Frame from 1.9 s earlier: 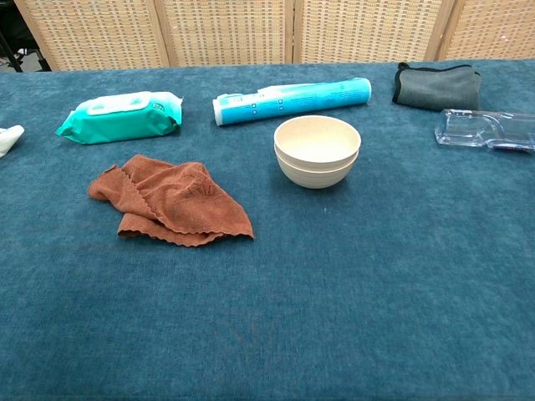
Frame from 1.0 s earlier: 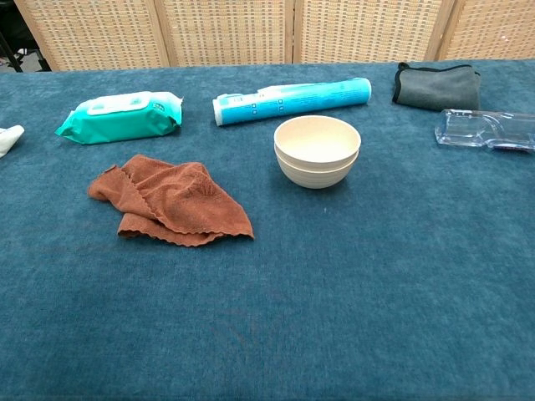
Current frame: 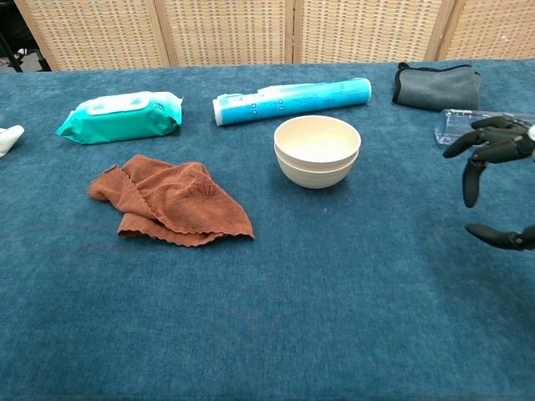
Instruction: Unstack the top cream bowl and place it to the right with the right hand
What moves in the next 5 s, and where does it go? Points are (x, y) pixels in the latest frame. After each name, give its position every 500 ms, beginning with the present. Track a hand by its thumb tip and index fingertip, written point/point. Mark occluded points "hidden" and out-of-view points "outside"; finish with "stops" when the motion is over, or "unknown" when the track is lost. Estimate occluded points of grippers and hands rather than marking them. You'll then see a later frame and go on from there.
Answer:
right robot hand: (467, 227)/(470, 205) (415, 217)/(415, 198) (399, 179)/(400, 160) (370, 173)/(372, 157) (356, 177)/(360, 168) (332, 192)/(336, 183) (314, 195)/(315, 183) (322, 184)/(323, 172) (321, 175)/(321, 164) (319, 172)/(316, 159) (316, 171)/(314, 159)

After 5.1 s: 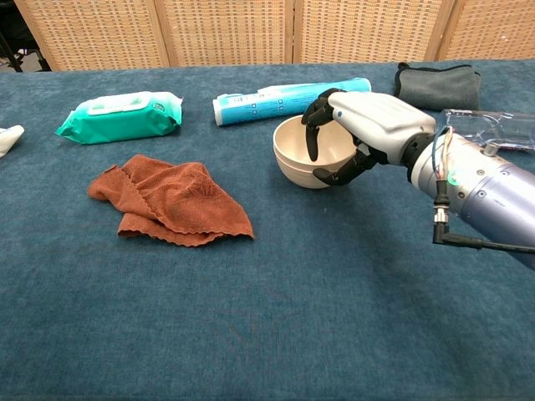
top cream bowl: (316, 147) (316, 147) (316, 146) (316, 145) (316, 144) (313, 140) (304, 125) (310, 93) (338, 77) (373, 77) (400, 89)
right robot hand: (315, 171)/(313, 160) (314, 171)/(313, 160) (318, 171)/(316, 162) (318, 169)/(317, 160) (320, 168)/(319, 159) (321, 167)/(321, 157) (316, 147)/(316, 138) (327, 113)/(327, 104) (359, 95)/(358, 87) (393, 93)/(393, 85) (421, 105)/(420, 97)

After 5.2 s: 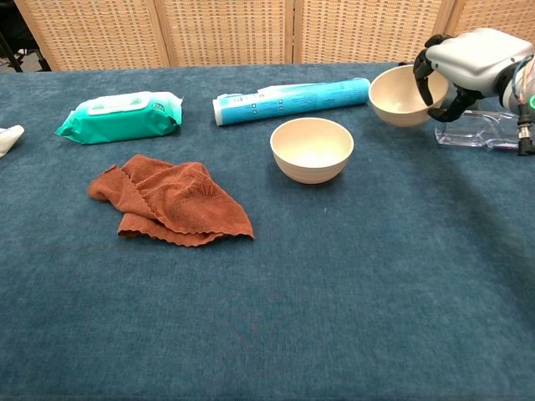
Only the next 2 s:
top cream bowl: (408, 96) (411, 113) stops
right robot hand: (430, 111)/(430, 104) (441, 118)/(438, 105) (444, 110)/(419, 77) (427, 97)/(392, 53) (394, 79)/(353, 28)

